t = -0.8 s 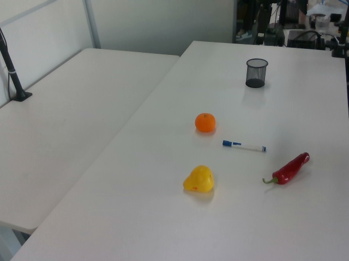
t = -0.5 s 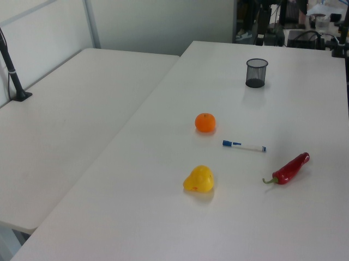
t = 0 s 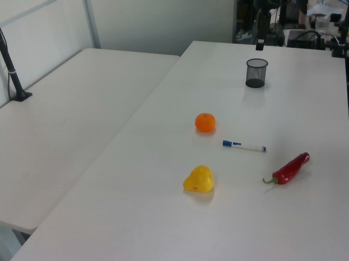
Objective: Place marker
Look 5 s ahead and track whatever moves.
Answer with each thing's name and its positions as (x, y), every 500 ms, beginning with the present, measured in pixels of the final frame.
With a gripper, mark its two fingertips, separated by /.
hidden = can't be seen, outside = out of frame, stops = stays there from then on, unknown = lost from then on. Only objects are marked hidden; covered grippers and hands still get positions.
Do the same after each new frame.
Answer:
white marker with blue cap: (244, 146) (244, 146) (244, 146) (244, 146) (244, 146) (244, 146) (244, 145) (244, 139) (255, 104) (262, 76) (267, 48)
gripper: (260, 41)/(259, 50) (257, 60)/(256, 71) (245, 85)/(244, 97) (242, 107)/(240, 120) (243, 123)/(239, 137) (242, 134)/(239, 146) (242, 145)/(242, 149) (241, 140)/(241, 143) (252, 105)/(251, 108) (261, 71)/(260, 73) (266, 51)/(265, 53)

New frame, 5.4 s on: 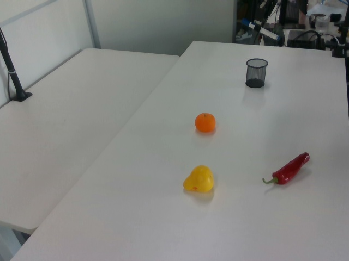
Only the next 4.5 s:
white marker with blue cap: (261, 30) (253, 30) (251, 40) (251, 49) (253, 58) (254, 64) (255, 69) stops
gripper: (258, 31)/(257, 32) (251, 29)/(249, 30) (248, 38)/(246, 40) (250, 48)/(248, 49) (252, 57)/(250, 59) (254, 55)/(248, 60) (260, 44)/(248, 53) (269, 27)/(257, 36) (275, 24)/(262, 32) (267, 33)/(258, 42)

